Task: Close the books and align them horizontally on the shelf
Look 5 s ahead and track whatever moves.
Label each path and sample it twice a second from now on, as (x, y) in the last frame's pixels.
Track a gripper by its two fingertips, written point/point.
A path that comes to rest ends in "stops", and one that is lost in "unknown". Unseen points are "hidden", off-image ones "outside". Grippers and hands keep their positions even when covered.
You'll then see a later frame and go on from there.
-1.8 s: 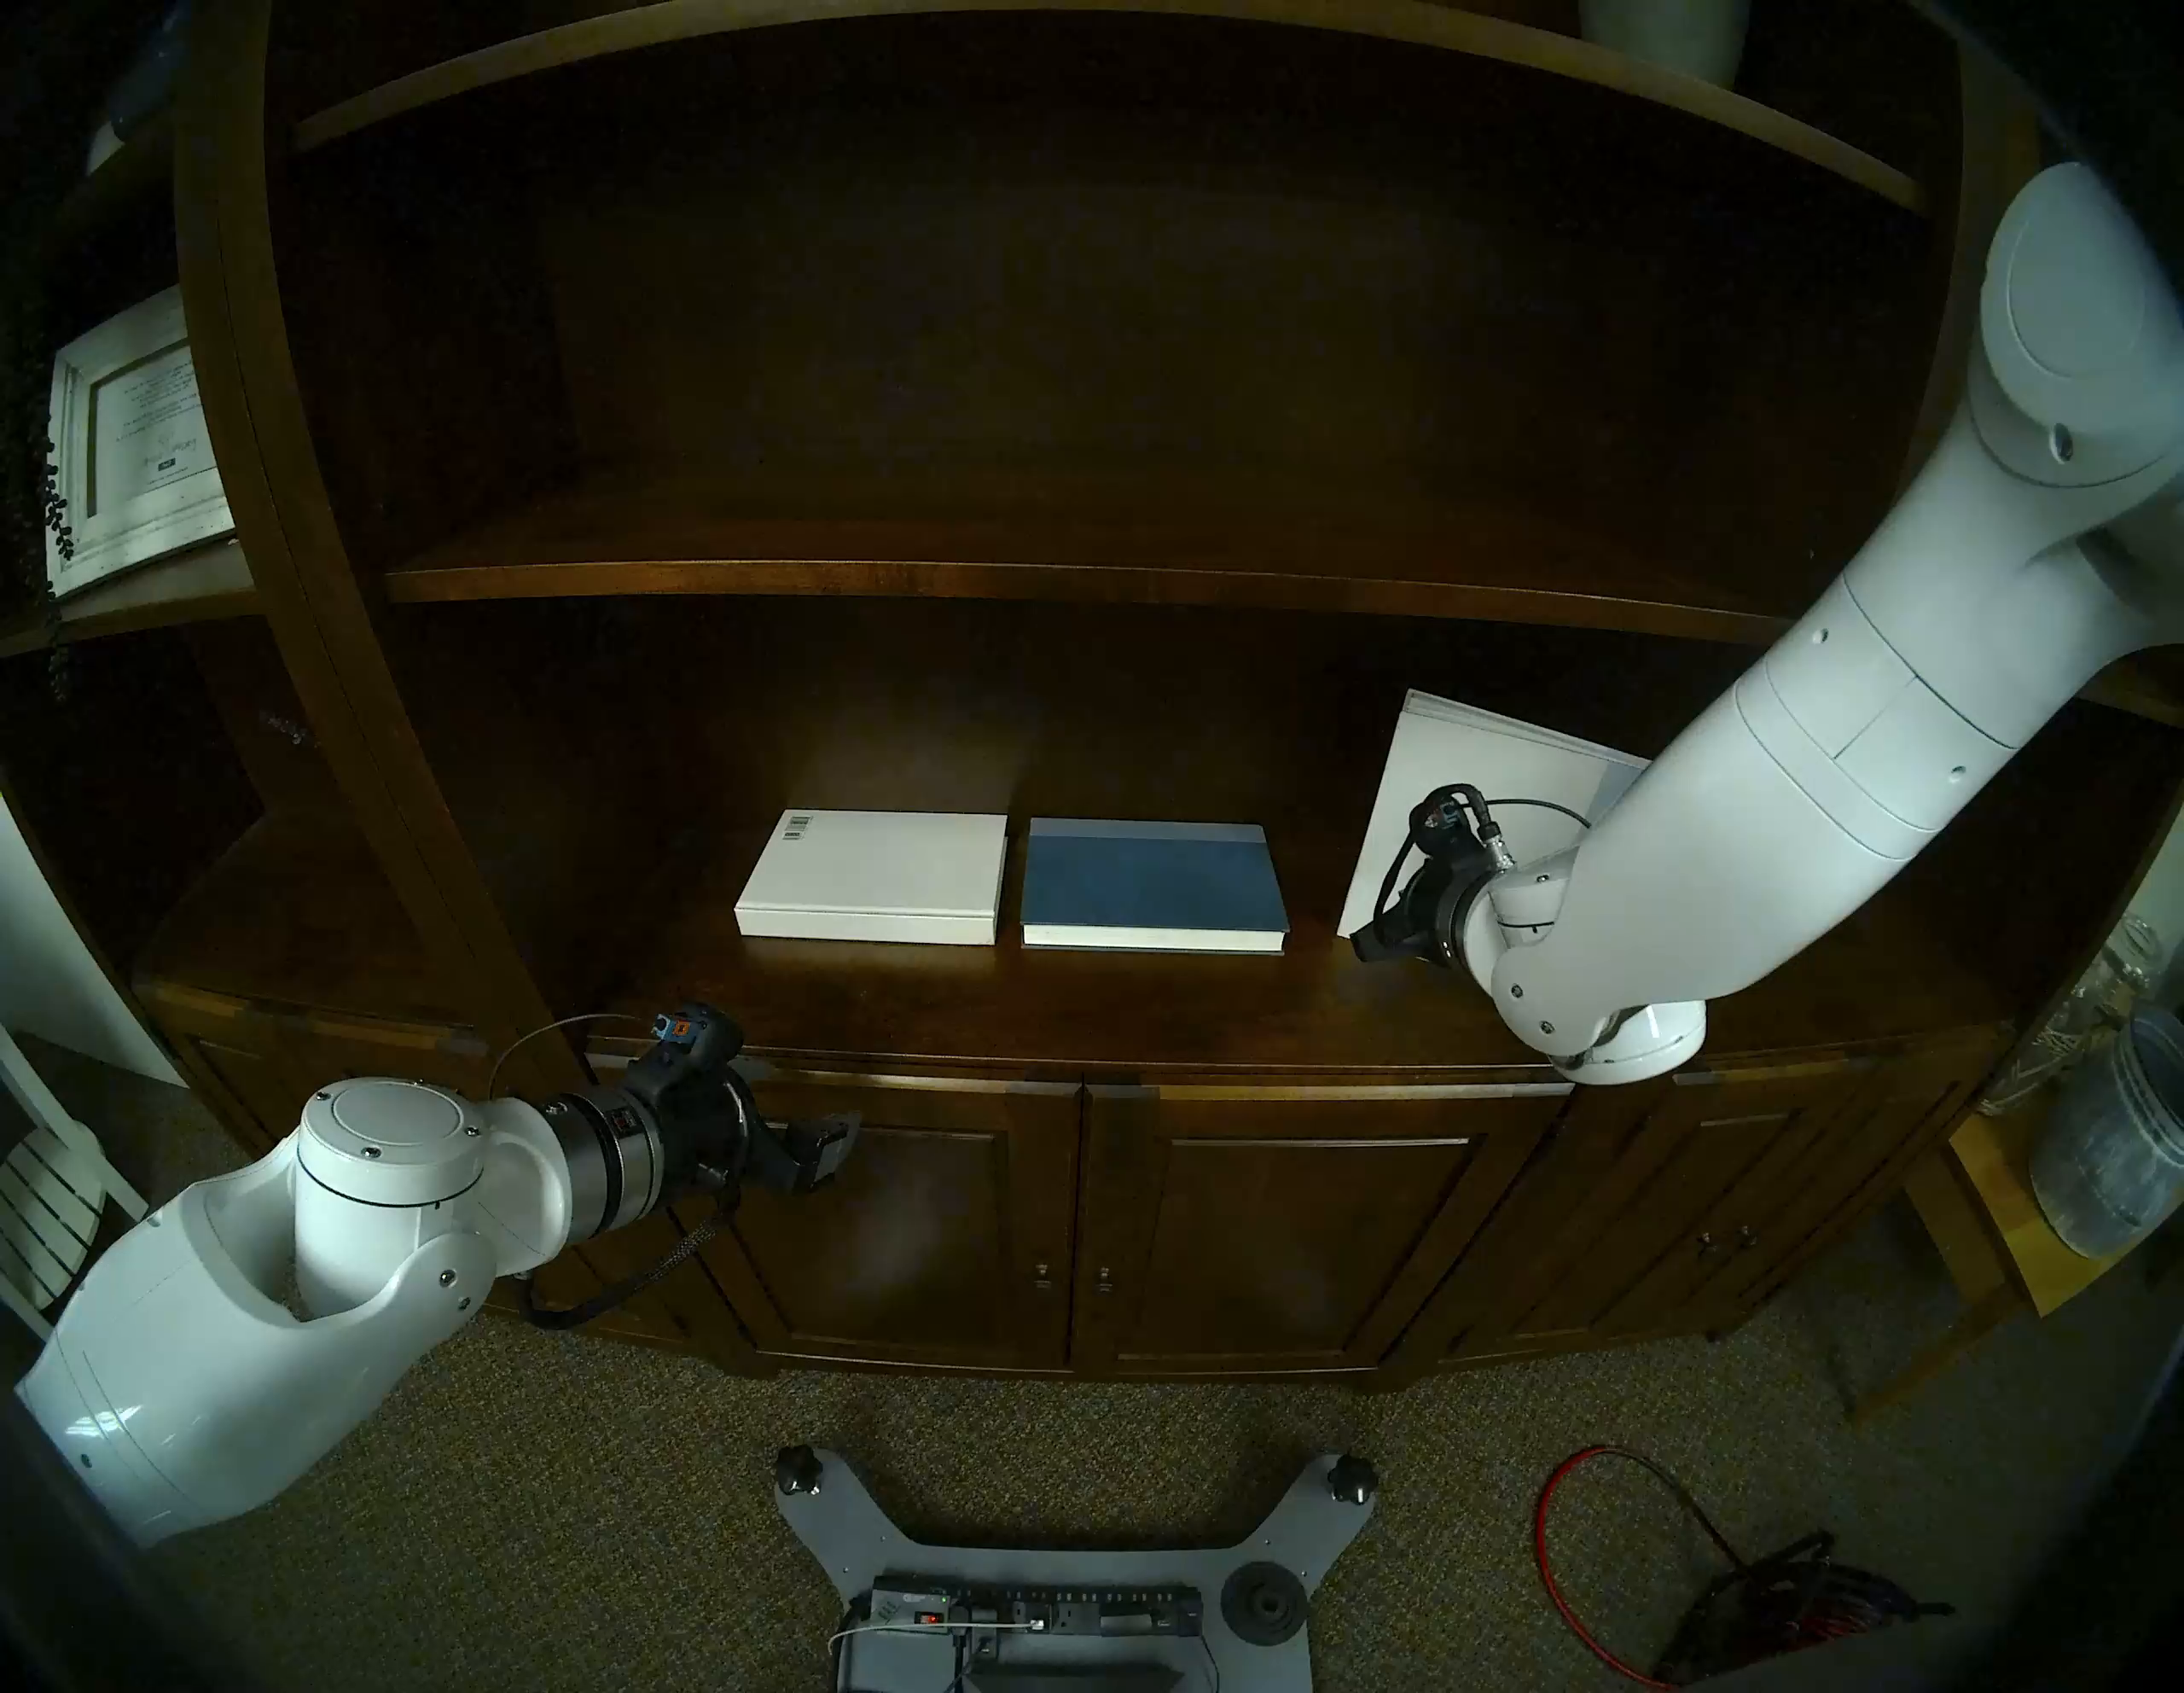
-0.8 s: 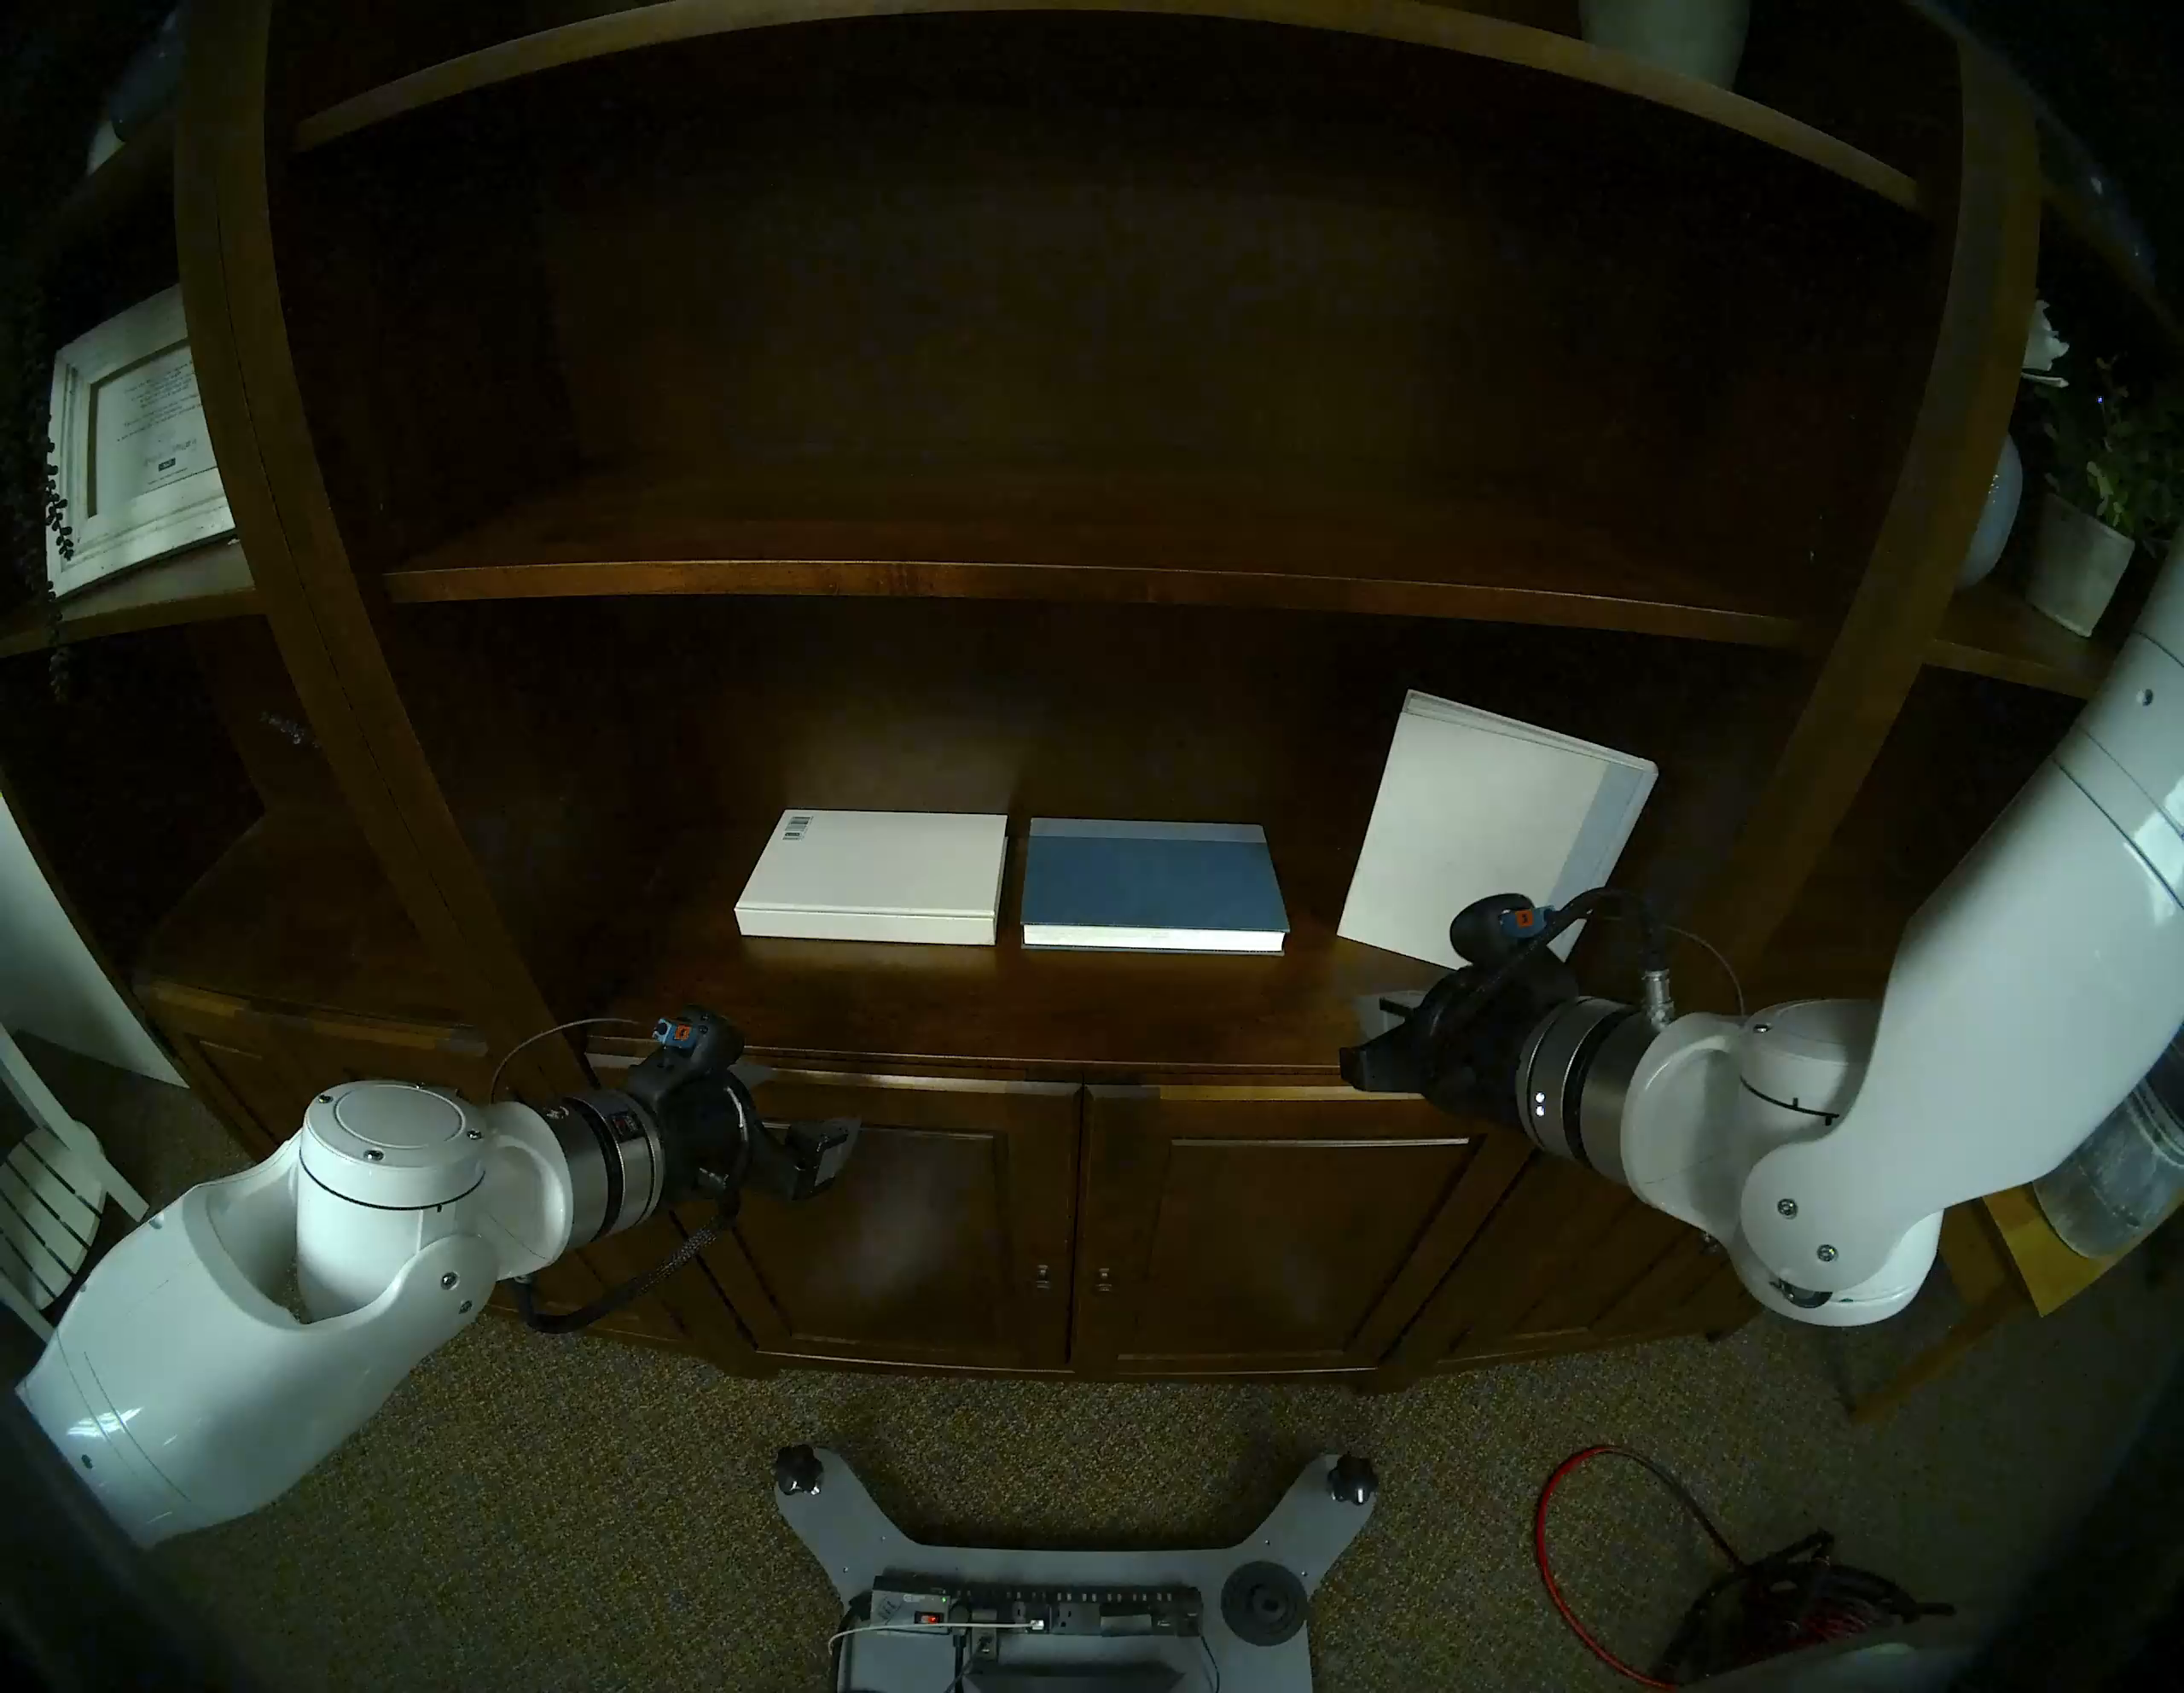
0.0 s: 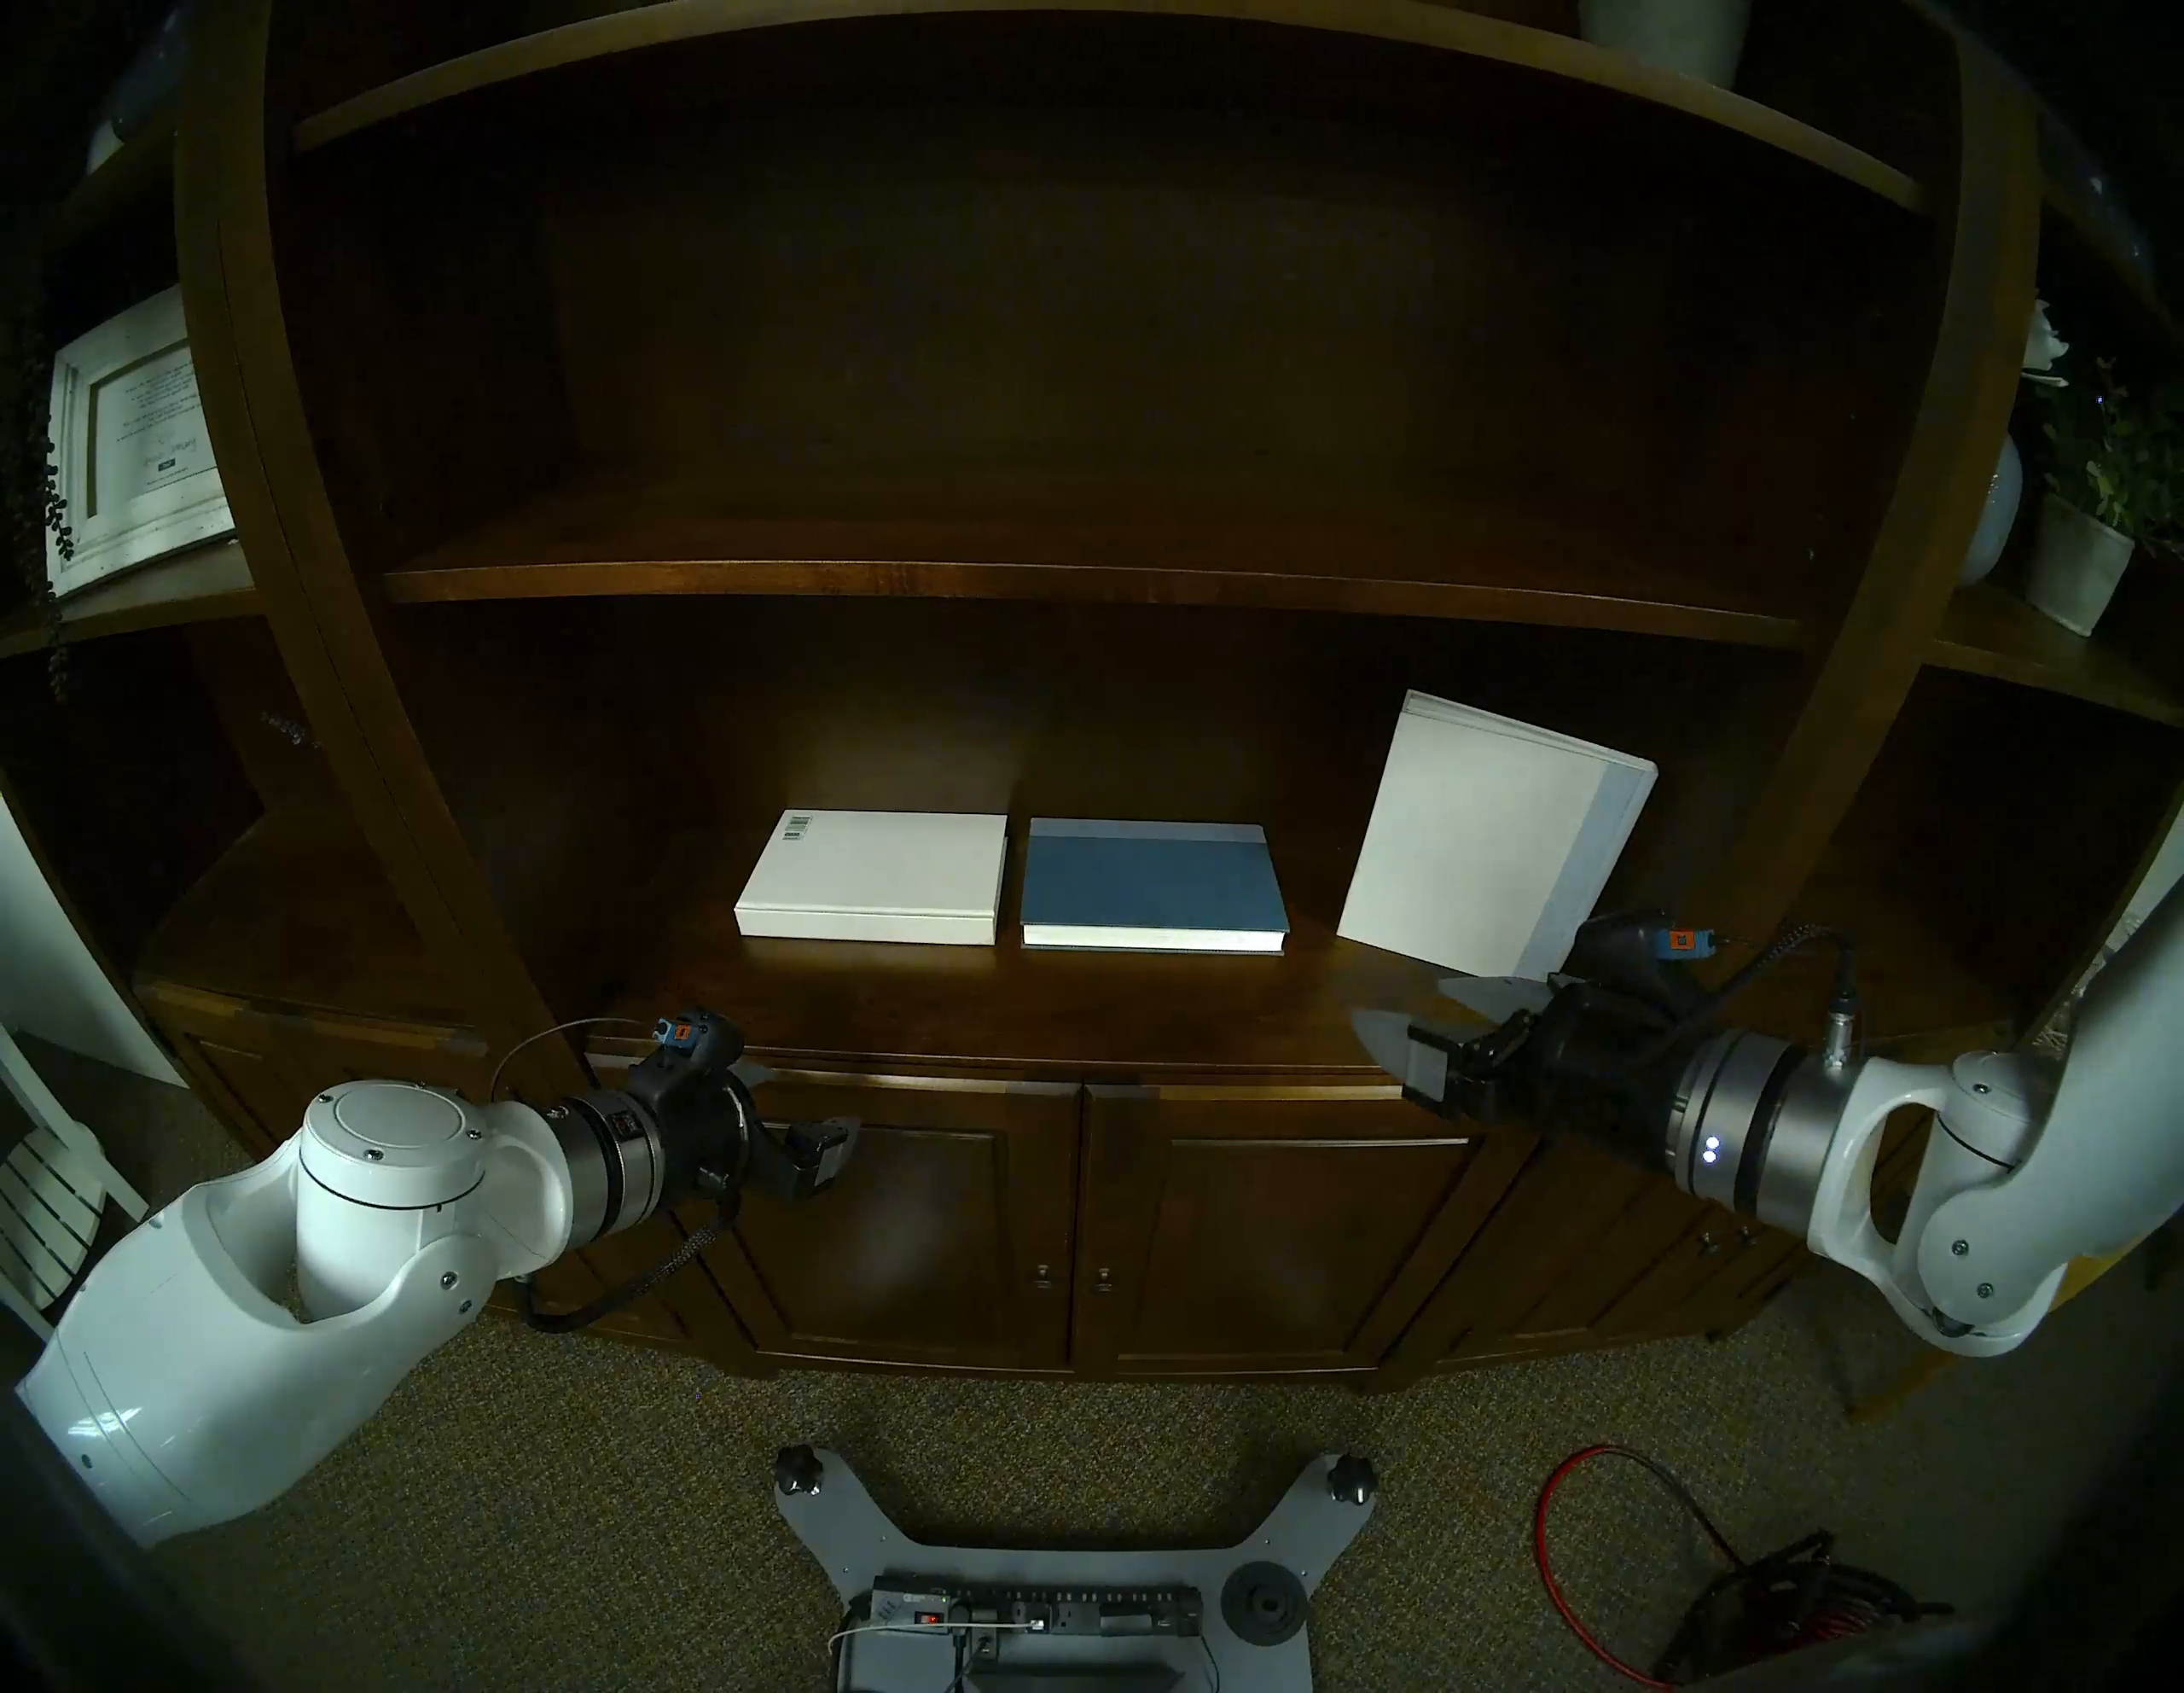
robot's left gripper: (737, 1075)/(823, 1125) (737, 1075)/(823, 1124) (737, 1074)/(823, 1124) (759, 1064)/(841, 1122) (795, 999)/(875, 1057) (843, 952)/(922, 1008) (878, 923)/(958, 977) (896, 906)/(975, 953) (976, 910)/(1055, 952) (1059, 905)/(1140, 942) (1098, 876)/(1179, 906)
robot's right gripper: (1458, 1008)/(1449, 1010) (1495, 1063)/(1432, 1118) (1458, 1077)/(1406, 1132) stops

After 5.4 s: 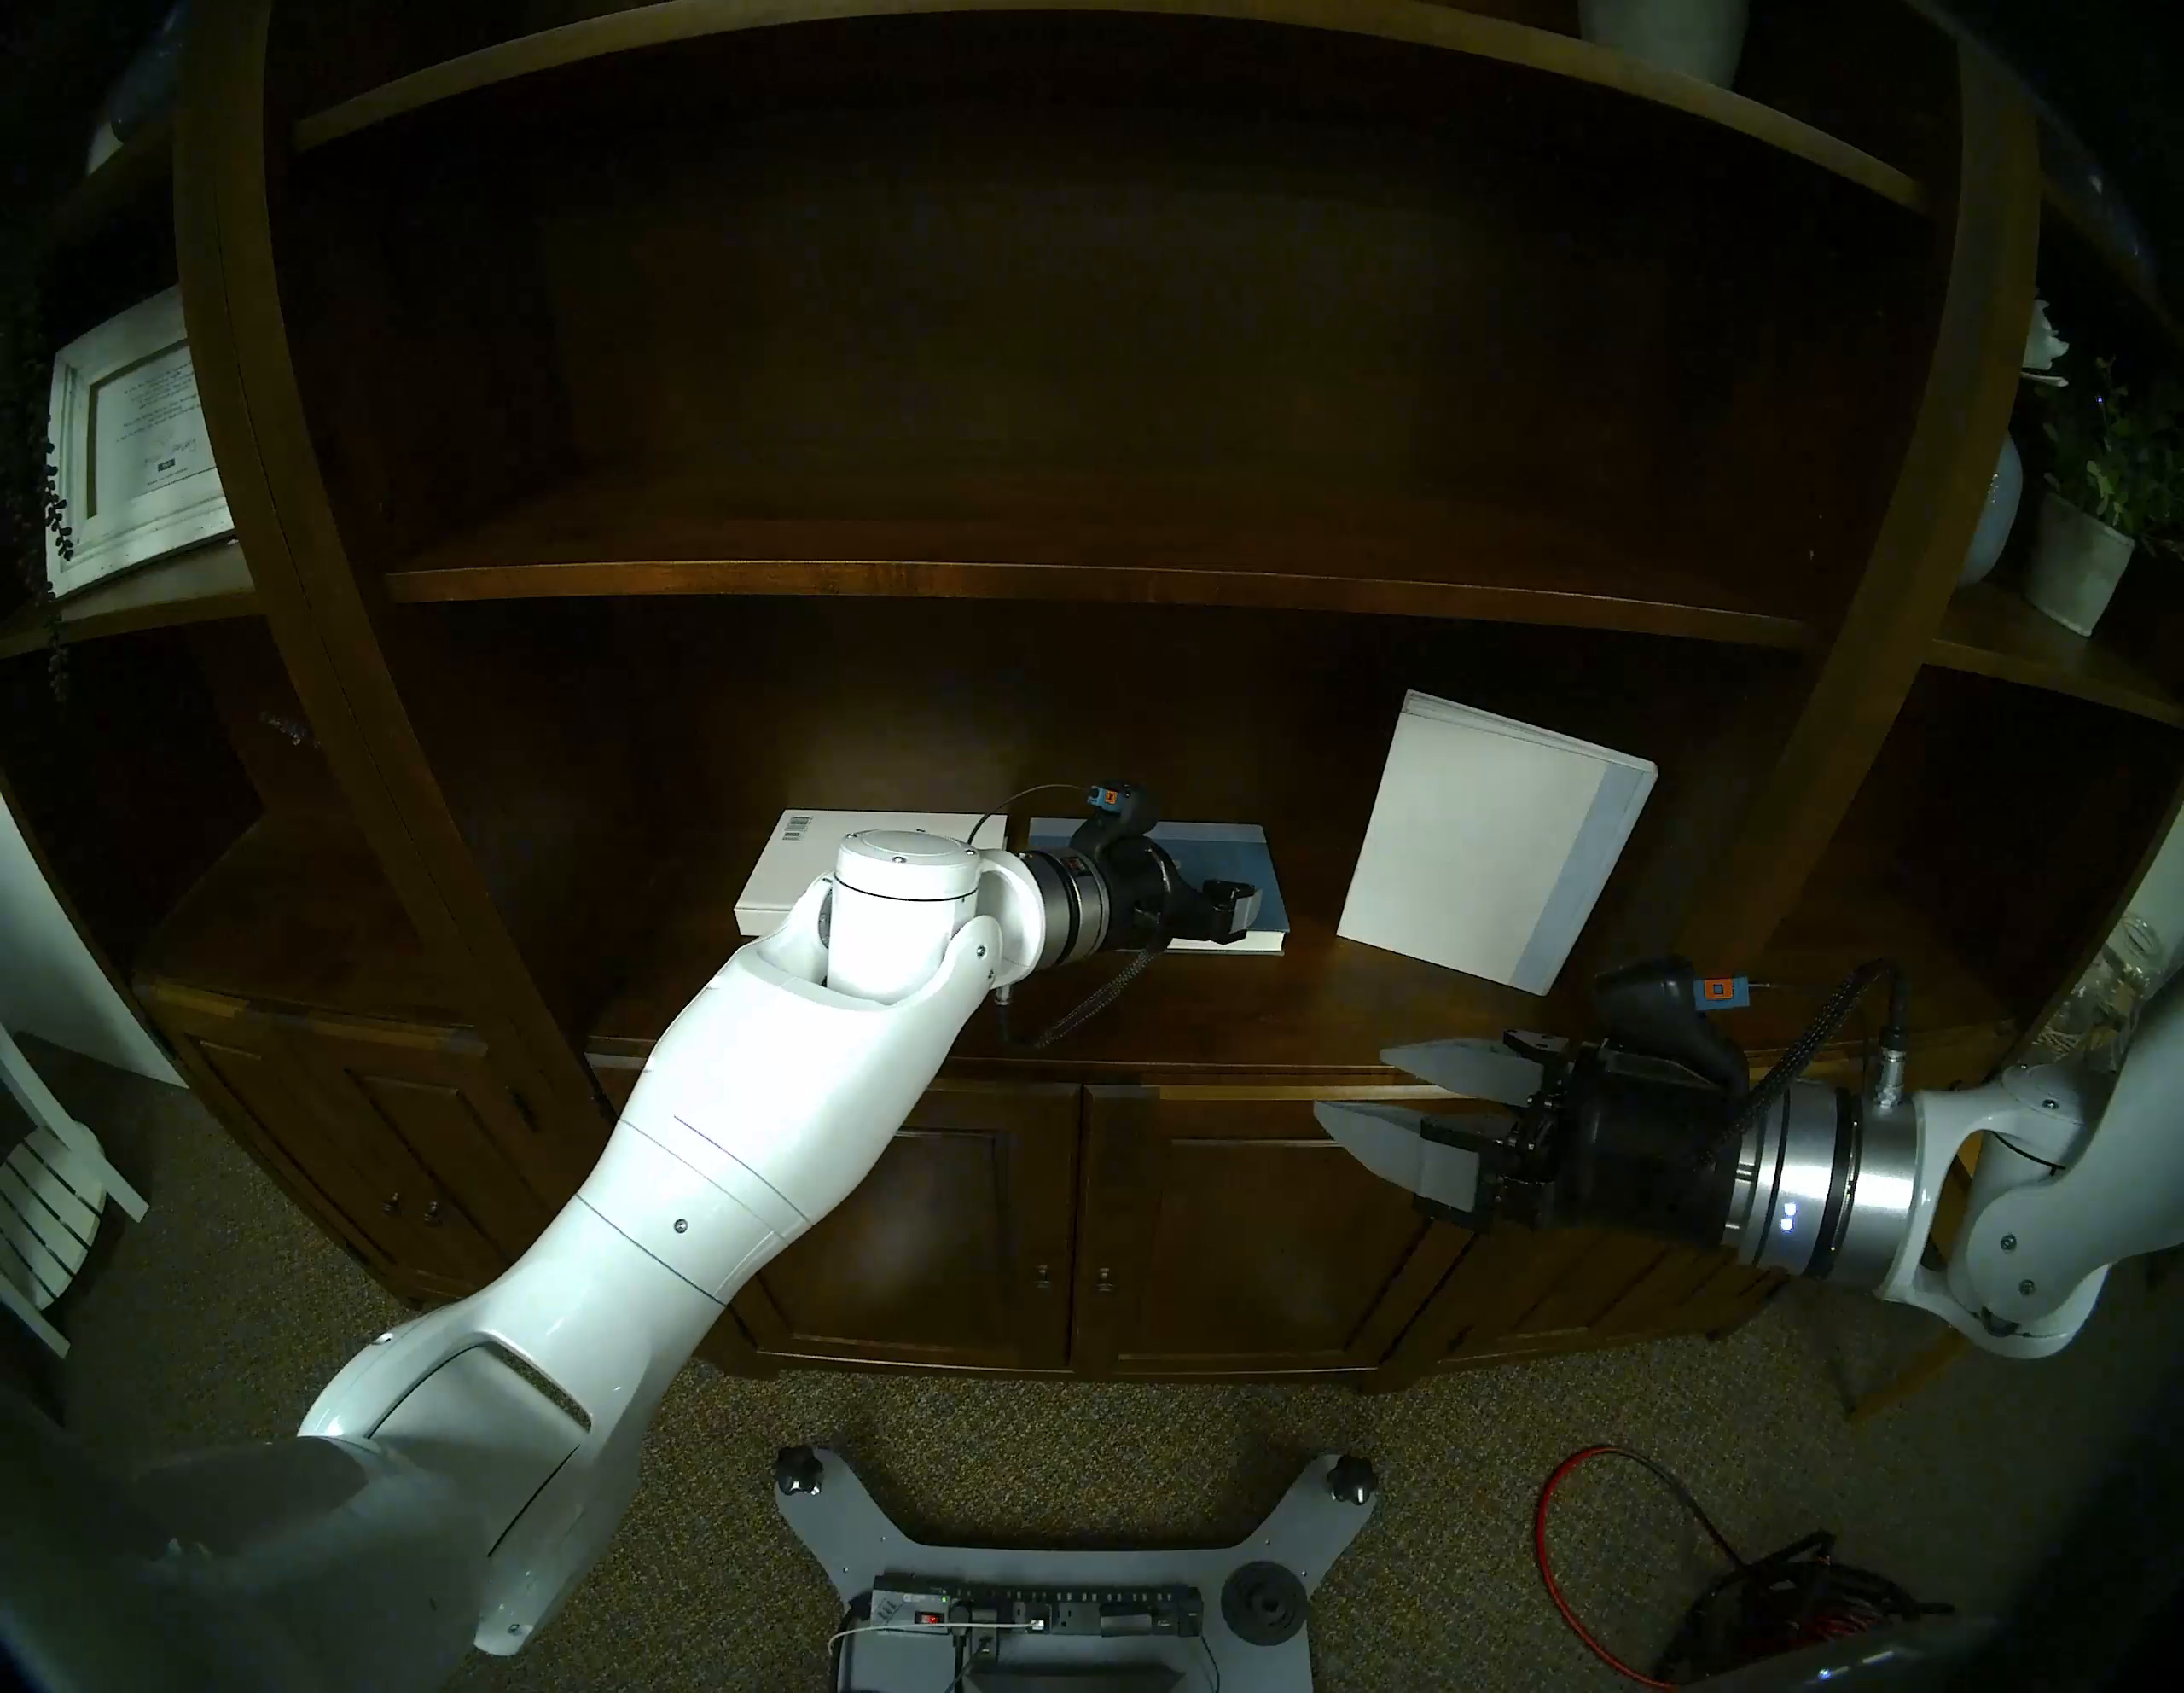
robot's left gripper: (1154, 864)/(1236, 894) (1193, 861)/(1274, 890) (1222, 853)/(1302, 880) (1247, 846)/(1326, 873) (1261, 841)/(1339, 868) (1291, 847)/(1367, 877) (1343, 853)/(1418, 892) (1348, 849)/(1419, 895) (1339, 822)/(1407, 871) (1334, 804)/(1399, 856) (1359, 816)/(1423, 870)

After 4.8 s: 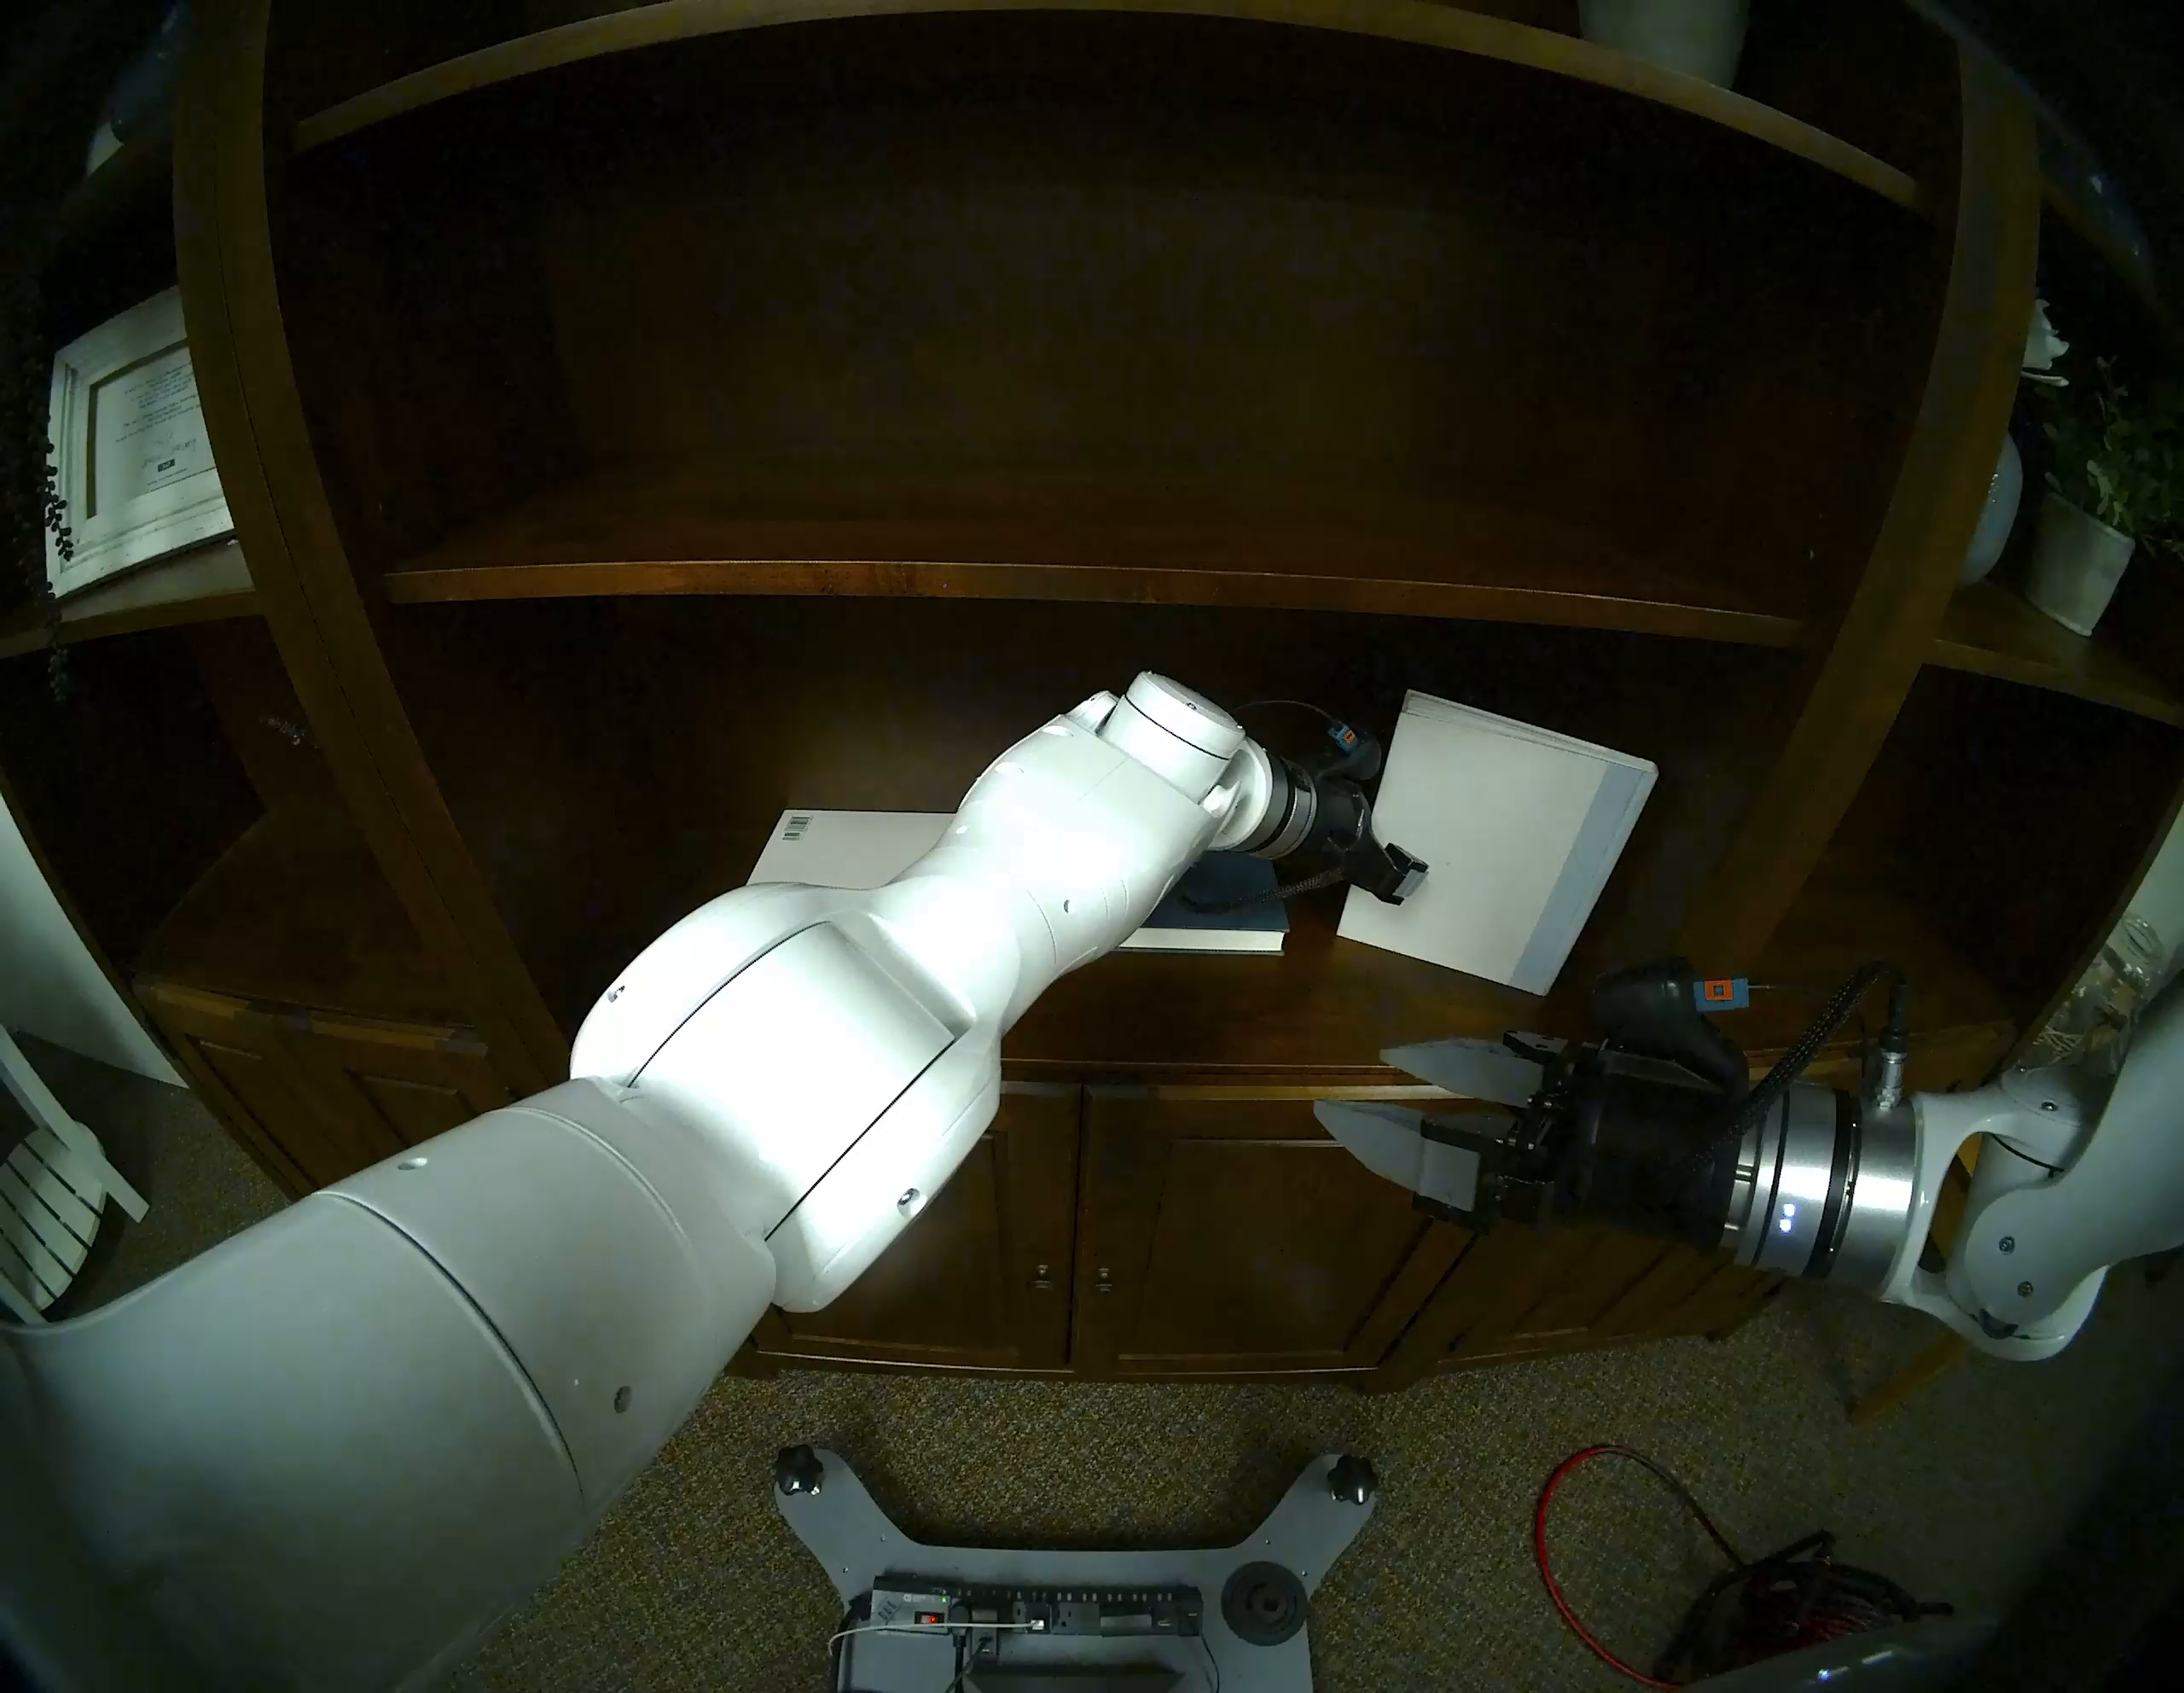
white book with pale blue spine: (1491, 840) (1493, 843) (1496, 846) (1498, 850) (1525, 887) stops
robot's left gripper: (1347, 811)/(1411, 865) (1375, 828)/(1419, 865) (1388, 847)/(1399, 858) (1401, 892)/(1405, 897) (1398, 938)/(1399, 941) (1411, 928)/(1412, 931) (1411, 867)/(1451, 936) (1324, 852)/(1356, 919) (1212, 813)/(1241, 874) (1117, 853)/(1136, 915) (1082, 881)/(1095, 944)

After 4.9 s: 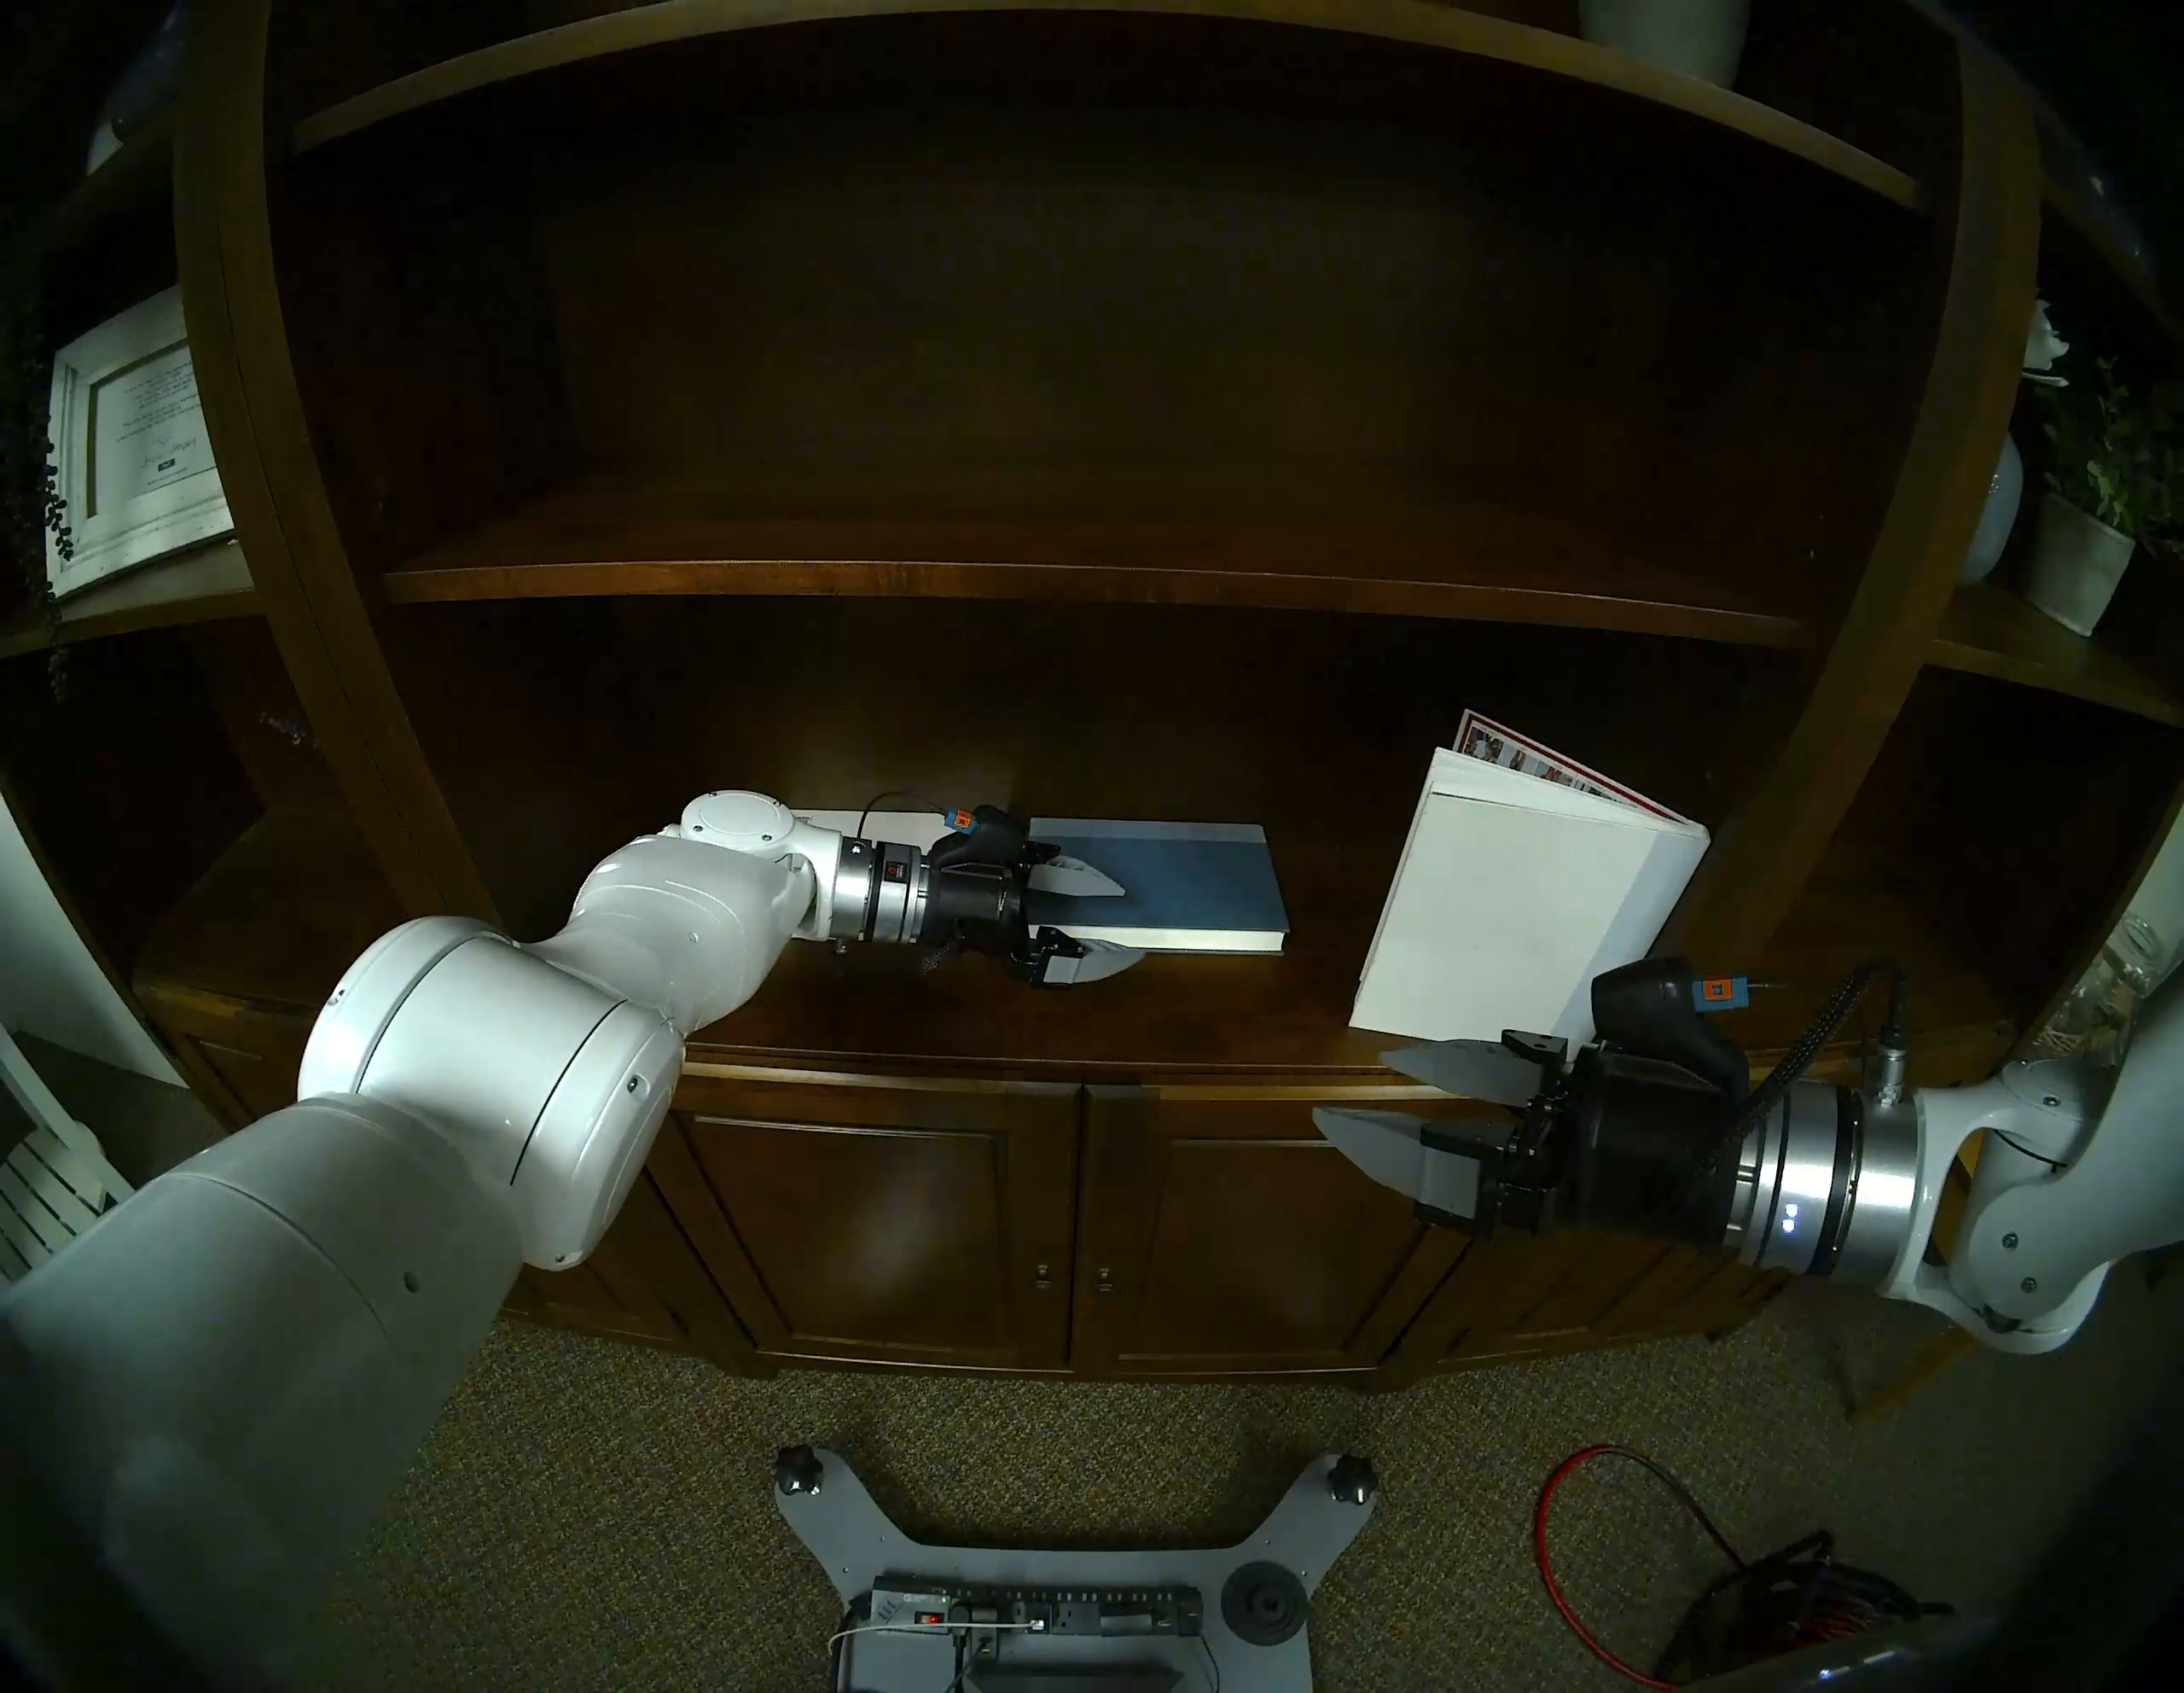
robot's left gripper: (1082, 883)/(1097, 945) (1079, 859)/(1089, 926) (1062, 849)/(1072, 917) (1057, 843)/(1067, 912) (1058, 840)/(1068, 911) (1059, 840)/(1069, 911) (1060, 841)/(1069, 913) stops
robot's right gripper: (1453, 1075)/(1404, 1130) (1453, 1076)/(1404, 1131) (1453, 1076)/(1404, 1132) (1454, 1077)/(1405, 1132) (1499, 1036)/(1442, 1079) (1546, 980)/(1480, 1012) (1550, 941)/(1484, 967) (1516, 901)/(1509, 904) (1484, 835)/(1483, 836) (1454, 813)/(1452, 814) (1466, 811)/(1464, 812)

